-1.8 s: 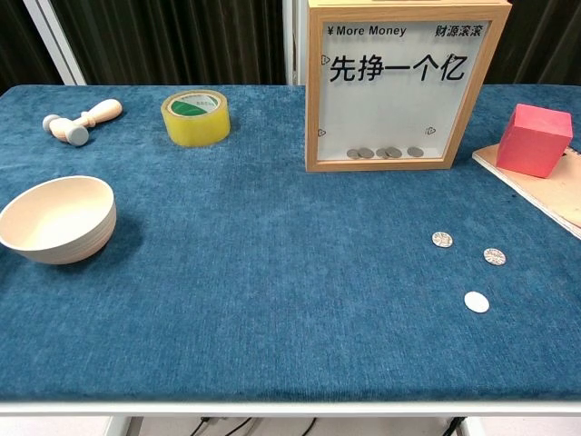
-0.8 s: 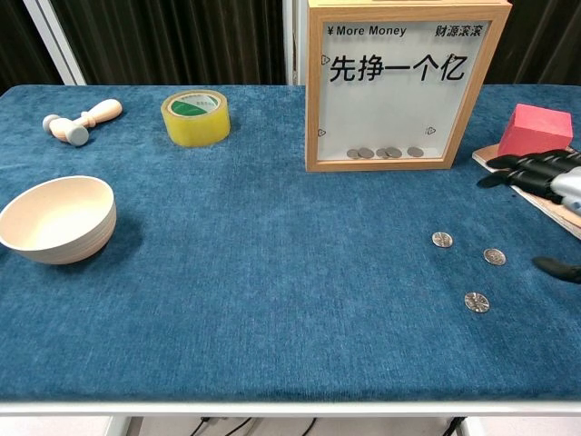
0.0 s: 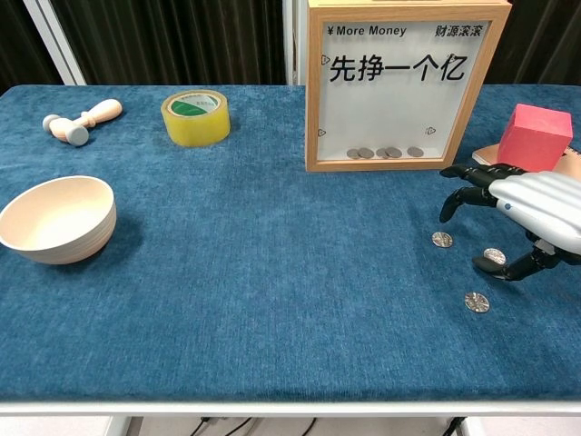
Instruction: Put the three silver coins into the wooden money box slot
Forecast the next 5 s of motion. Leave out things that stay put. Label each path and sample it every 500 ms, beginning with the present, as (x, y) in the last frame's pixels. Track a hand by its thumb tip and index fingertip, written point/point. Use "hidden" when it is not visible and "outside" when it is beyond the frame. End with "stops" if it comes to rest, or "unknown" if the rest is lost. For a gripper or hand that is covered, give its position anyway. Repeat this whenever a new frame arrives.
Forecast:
silver coin: (442, 240) (442, 240) (442, 239) (443, 237) (446, 235) (446, 235) (444, 234) (445, 226) (448, 214) hidden hidden
five-fingered robot hand: (474, 261)/(443, 220) (469, 262)/(442, 229) (463, 261)/(439, 233) (456, 255)/(437, 236) (451, 248)/(440, 238) (446, 241)/(441, 240) (448, 242)/(442, 238) (451, 230)/(445, 227) (452, 213)/(447, 212) outside outside

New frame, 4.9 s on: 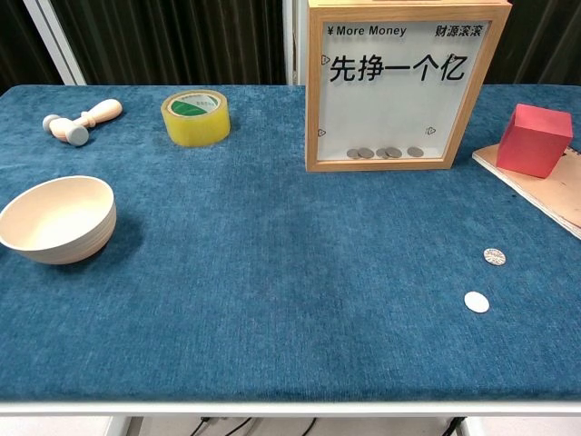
five-fingered robot hand: outside outside outside (434, 0)/(423, 0) (434, 1)/(423, 0) (433, 2)/(418, 0) (435, 0)/(418, 0) outside outside (527, 277)/(495, 238) (513, 270)/(488, 241)

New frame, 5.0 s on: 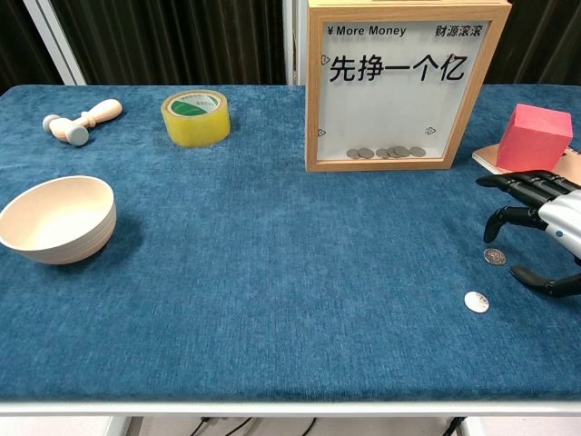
silver coin: (495, 257) (495, 257) (495, 257) (494, 254) (492, 250) (493, 249) (496, 250) (496, 250) (503, 232) hidden hidden
five-fingered robot hand: (513, 270)/(488, 241) (510, 269)/(491, 250) (508, 266)/(489, 252) (505, 261)/(486, 252) (502, 257)/(484, 251) (498, 253)/(484, 249) (498, 255)/(487, 244) (498, 252)/(494, 245) (506, 235)/(503, 228) outside outside

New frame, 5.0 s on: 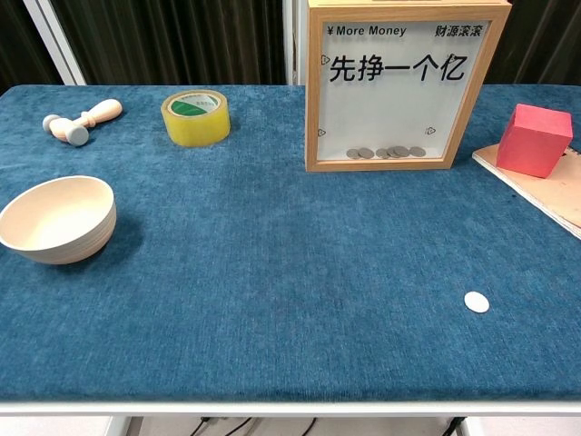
five-fingered robot hand: outside outside outside outside outside outside outside outside outside (579, 295)/(489, 202) (559, 317)/(497, 251)

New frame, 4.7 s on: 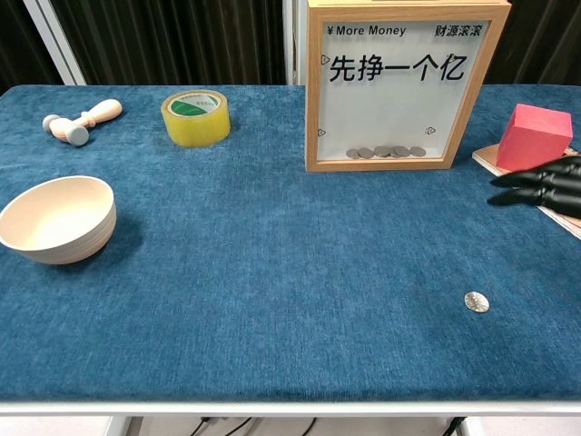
five-fingered robot hand: (579, 295)/(489, 202) (546, 325)/(496, 270) (519, 330)/(476, 288) (511, 325)/(473, 291) (506, 321)/(470, 294) (501, 317)/(468, 296) (494, 312)/(466, 297) (486, 306)/(468, 298) (482, 302)/(473, 300) (491, 307)/(476, 298) (487, 310)/(466, 295)

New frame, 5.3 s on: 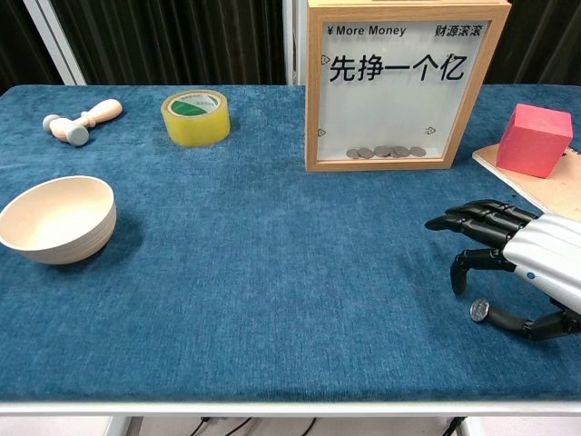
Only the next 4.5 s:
silver coin: (479, 310) (477, 312) (478, 300) hidden hidden hidden hidden hidden hidden (357, 151)
five-fingered robot hand: (484, 312)/(458, 292) (480, 313)/(476, 306) (483, 301)/(477, 294) outside outside outside outside outside outside outside

